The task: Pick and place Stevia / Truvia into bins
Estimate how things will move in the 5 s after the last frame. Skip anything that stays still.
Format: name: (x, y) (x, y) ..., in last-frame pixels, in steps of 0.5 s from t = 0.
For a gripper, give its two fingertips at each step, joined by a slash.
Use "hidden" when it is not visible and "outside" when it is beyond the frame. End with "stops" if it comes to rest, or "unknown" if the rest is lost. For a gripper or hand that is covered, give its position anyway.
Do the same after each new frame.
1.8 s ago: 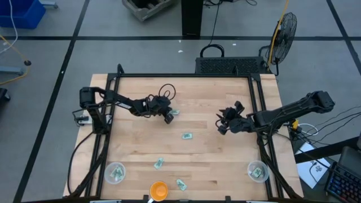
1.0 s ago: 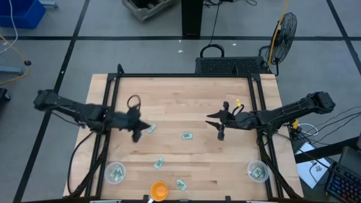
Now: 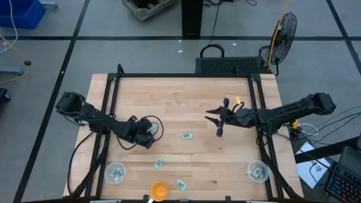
green sweetener packet: (151, 128) hidden hidden hidden hidden hidden hidden (118, 171) stops
robot's left gripper: (146, 125)/(150, 130) (148, 129)/(150, 132) (148, 133)/(148, 133) (126, 162)/(126, 163) (113, 178)/(113, 178) (114, 173)/(116, 175) (115, 175)/(117, 177) (139, 142)/(140, 145) (144, 128)/(146, 132) (146, 123)/(148, 127) (146, 123)/(148, 127)
robot's right gripper: (205, 116)/(206, 112) (205, 117)/(206, 113) (205, 117)/(206, 113) (204, 115)/(205, 111) (204, 114)/(205, 110) (204, 114)/(205, 109) (203, 123)/(203, 118) (192, 129)/(192, 124) (192, 131)/(191, 127) (190, 134)/(189, 130) (189, 134)/(189, 132)

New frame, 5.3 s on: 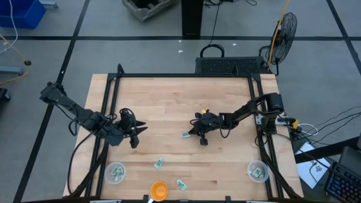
green sweetener packet: (186, 135) (201, 136) (237, 157) (256, 174) (259, 180) (258, 181) (259, 178) hidden (258, 175) stops
clear plastic cup: (258, 171) (258, 171) (258, 171) (259, 177) (260, 180) (260, 181) (260, 177) stops
robot's left gripper: (146, 123)/(148, 127) (146, 124)/(148, 128) (146, 124)/(148, 128) (146, 124)/(148, 128) (146, 124)/(148, 128) (146, 124)/(148, 128) (146, 124)/(148, 128) (146, 124)/(148, 127) (146, 122)/(148, 126) (148, 139)/(150, 142) (152, 148)/(153, 152)
robot's right gripper: (189, 132)/(189, 132) (204, 134)/(204, 134) (244, 158)/(244, 158) (263, 165)/(263, 165) (267, 174)/(267, 174) (261, 175)/(261, 175) (258, 174)/(260, 172) (257, 182)/(259, 181) (231, 159)/(231, 157) (211, 135)/(212, 133) (203, 131)/(203, 126)

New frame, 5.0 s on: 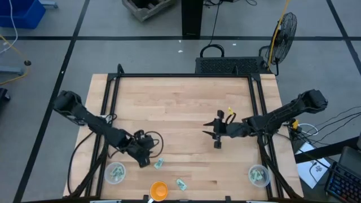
robot's left gripper: (152, 148)/(153, 152) (155, 153)/(155, 158) (159, 150)/(160, 154) (157, 158)/(158, 162) (161, 160)/(161, 164) (160, 164)/(160, 168) (160, 159)/(160, 163) (159, 155)/(159, 157) (146, 159)/(146, 160) (118, 181)/(118, 181) (115, 170)/(116, 171)
robot's right gripper: (203, 131)/(203, 126) (197, 126)/(197, 120) (202, 116)/(203, 111) (199, 117)/(200, 111) stops

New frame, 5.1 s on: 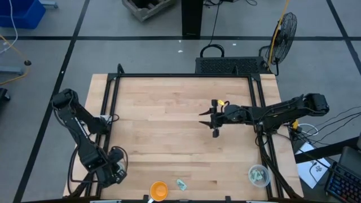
green sweetener packet: (181, 184) (181, 184) (181, 184) (181, 184) (181, 184) (181, 184) (181, 184) (181, 184) (180, 185) (188, 181) (208, 169)
robot's left gripper: (115, 170)/(116, 171) (114, 166)/(117, 169) (117, 164)/(121, 168) (127, 157)/(131, 161) (148, 144)/(149, 151) (152, 138)/(154, 144) stops
robot's right gripper: (199, 121)/(198, 115) (198, 124)/(197, 118) (199, 143)/(196, 137) (193, 163)/(189, 158) (186, 175)/(183, 170) (182, 176)/(179, 170) (177, 179)/(175, 174) (178, 184)/(175, 179) (179, 183)/(177, 179) (177, 181)/(177, 181) (192, 165)/(192, 165)

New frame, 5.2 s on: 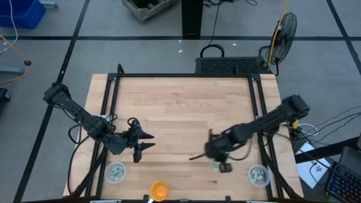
green sweetener packet: (216, 165) (252, 168) (259, 178) (260, 178) stops
robot's left gripper: (155, 137)/(156, 144) (155, 137)/(156, 144) (155, 137)/(156, 144) (155, 137)/(156, 143) (155, 135)/(156, 142) (155, 117)/(156, 124) (139, 105)/(142, 110) (123, 97)/(127, 101) (120, 94)/(123, 98) (128, 100)/(130, 105) (118, 95)/(119, 101)
robot's right gripper: (213, 161)/(213, 161) (251, 162)/(251, 162) (264, 172)/(264, 172) (266, 172)/(267, 172) (255, 170)/(257, 169) (232, 142)/(232, 140) (233, 122)/(233, 120) (239, 108)/(240, 106) (244, 101)/(245, 100) (239, 110)/(240, 109) (245, 114)/(245, 112)

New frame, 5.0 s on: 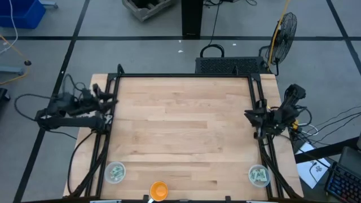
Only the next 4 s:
robot's left gripper: (118, 95)/(119, 101) (129, 101)/(130, 107) (130, 101)/(131, 107) (131, 103)/(131, 109) (132, 105)/(133, 111) (136, 108)/(135, 114) (140, 114)/(140, 120) (142, 117)/(141, 123) (142, 117)/(141, 123)
robot's right gripper: (245, 114)/(245, 112) (242, 118)/(242, 116) (238, 126)/(238, 124) (233, 116)/(233, 114) (228, 110)/(229, 108) (226, 111)/(226, 110) (225, 112)/(226, 110) (225, 113)/(225, 111) (224, 116)/(224, 114)

